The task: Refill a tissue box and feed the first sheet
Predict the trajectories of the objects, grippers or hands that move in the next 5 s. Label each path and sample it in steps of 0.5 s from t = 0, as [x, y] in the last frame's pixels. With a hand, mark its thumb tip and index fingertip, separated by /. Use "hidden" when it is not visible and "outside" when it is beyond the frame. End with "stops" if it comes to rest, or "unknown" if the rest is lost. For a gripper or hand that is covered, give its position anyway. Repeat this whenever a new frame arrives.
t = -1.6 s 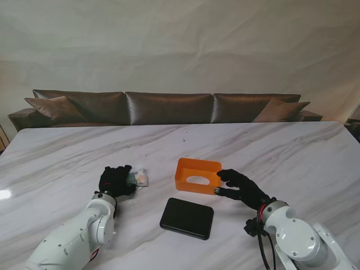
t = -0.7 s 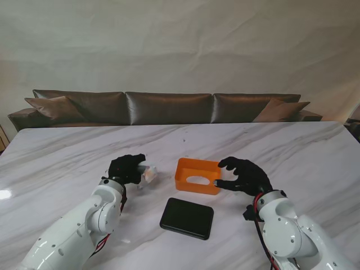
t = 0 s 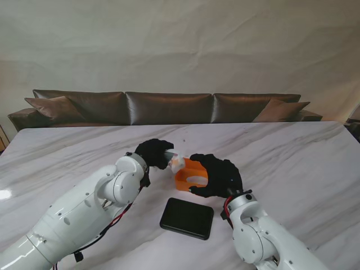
soft white tissue pack: [170, 161] [177, 163] [183, 165] [190, 168] [203, 168] [201, 171] [197, 173] [197, 170] [196, 168] [194, 163] [193, 160]
left robot hand: [174, 156]/[173, 146] [180, 158]/[178, 149] [186, 160]/[183, 152] [191, 161]/[188, 154] [184, 163]/[183, 149] [182, 173]/[184, 151] [184, 174]/[189, 155] [185, 170]/[187, 154] [185, 166]/[185, 154] [183, 162]/[181, 152] [183, 158]/[180, 150]
right robot hand: [190, 190]/[190, 157] [191, 182]/[191, 157] [193, 175]/[192, 157] [195, 168]/[194, 156] [209, 168]/[212, 159] [205, 170]/[210, 162] [201, 174]/[205, 164] [201, 171]/[208, 160] [201, 167]/[210, 157] [205, 165]/[215, 155] [213, 166]/[224, 157]

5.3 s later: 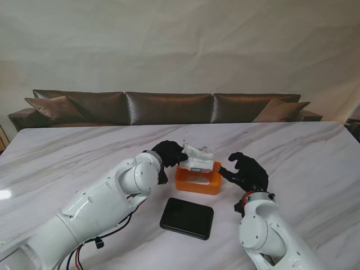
soft white tissue pack: [196, 159] [197, 164] [198, 173] [194, 175] [194, 175] [194, 175] [194, 175] [194, 173] [192, 171] [190, 169] [189, 168]
left robot hand: [187, 156]/[184, 150] [191, 160]/[186, 155] [194, 165]/[187, 162] [186, 157]/[177, 164] [171, 164]/[164, 167] [164, 171]/[158, 172] [164, 176]/[158, 177] [164, 177]/[158, 178] [162, 178]/[156, 179] [161, 177]/[154, 178] [158, 178]/[152, 178]
right robot hand: [218, 168]/[229, 159] [222, 170]/[232, 162] [222, 171]/[232, 163] [219, 179]/[223, 169] [221, 185]/[214, 175] [221, 189]/[211, 181] [222, 190]/[211, 184] [221, 190]/[211, 183] [217, 190]/[207, 184] [214, 192]/[204, 183] [210, 194]/[202, 182]

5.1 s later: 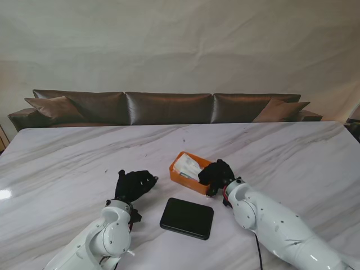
soft white tissue pack: [189, 168] [198, 159] [204, 152] [201, 150] [199, 150] [199, 150] [197, 151] [195, 153] [202, 152] [208, 147] [207, 147]
orange tissue box: [193, 173] [200, 165] [204, 159] [201, 158] [199, 157] [198, 156] [196, 158] [193, 160] [202, 157] [207, 152] [207, 153]
left robot hand: [157, 178]/[152, 178] [160, 176]/[155, 175] [179, 171]/[177, 159] [196, 175]/[188, 165] [197, 178]/[188, 165] [198, 178]/[191, 168] [193, 176]/[190, 169] [190, 175]/[188, 170] [191, 171]/[190, 167] [190, 174]/[188, 170] [199, 187]/[197, 178]
right robot hand: [209, 195]/[201, 182] [210, 190]/[205, 172] [217, 187]/[213, 163] [215, 187]/[211, 161] [212, 186]/[208, 160] [210, 185]/[207, 159] [207, 188]/[205, 161] [205, 190]/[203, 163] [213, 186]/[210, 161] [217, 182]/[214, 156] [217, 182]/[213, 157]

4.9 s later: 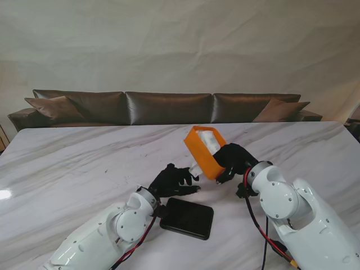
soft white tissue pack: [208, 146] [203, 151] [202, 155] [203, 152] [206, 153] [200, 155] [192, 166] [192, 169] stops
orange tissue box: [208, 152] [204, 157] [202, 161] [204, 158] [206, 157] [201, 159] [196, 169] [196, 172] stops
left robot hand: [200, 188]/[198, 179] [197, 179]/[190, 169] [191, 172]/[187, 166] [190, 173]/[188, 168] [189, 175]/[186, 161] [174, 165]/[167, 147] [171, 164]/[163, 144] [170, 163]/[163, 146] [171, 156]/[164, 148] [176, 153]/[169, 152] [182, 157]/[173, 157]
right robot hand: [218, 182]/[214, 156] [214, 186]/[210, 161] [213, 189]/[208, 164] [215, 186]/[210, 162] [218, 185]/[211, 164] [214, 183]/[204, 167] [211, 190]/[200, 177] [217, 185]/[204, 178] [217, 177]/[214, 173] [215, 173]/[222, 169] [209, 173]/[219, 170]

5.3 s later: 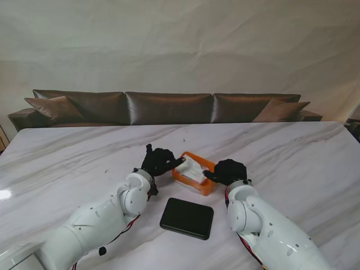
soft white tissue pack: [191, 170] [188, 171] [186, 172] [184, 172] stops
orange tissue box: [195, 173] [191, 172] [189, 173] [187, 174] stops
left robot hand: [184, 159]/[174, 159] [181, 165]/[169, 164] [177, 168]/[165, 168] [173, 169]/[161, 170] [167, 167]/[157, 170] [161, 170]/[153, 181] [155, 176]/[154, 195] [150, 177]/[154, 200] [148, 177]/[153, 201] [147, 177]/[152, 198] [151, 177]/[155, 196]
right robot hand: [204, 172]/[215, 169] [200, 167]/[212, 164] [198, 167]/[210, 163] [197, 168]/[210, 163] [202, 172]/[216, 169] [206, 181]/[222, 183] [201, 190]/[217, 198] [198, 195]/[213, 204] [197, 197]/[213, 206] [197, 198]/[212, 208] [193, 199]/[209, 208]

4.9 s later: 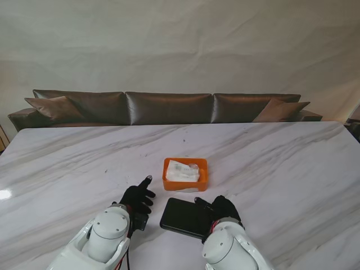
black rectangular lid: [187, 218] [177, 218] [175, 217] [175, 217] [177, 215] [179, 213] stops
left robot hand: [151, 177]/[155, 196] [154, 178]/[157, 197] [151, 179]/[153, 198] [149, 180]/[152, 199] [154, 179]/[156, 198] [158, 178]/[159, 196] [158, 178]/[158, 197] [156, 179]/[155, 199] [156, 180]/[155, 199] [157, 179]/[157, 198] [159, 179]/[158, 197]
right robot hand: [195, 199]/[210, 209] [185, 197]/[201, 207] [186, 195]/[202, 206] [190, 200]/[204, 211] [187, 197]/[201, 208] [186, 191]/[202, 203] [190, 187]/[205, 200] [195, 186]/[210, 199] [195, 188]/[207, 201] stops

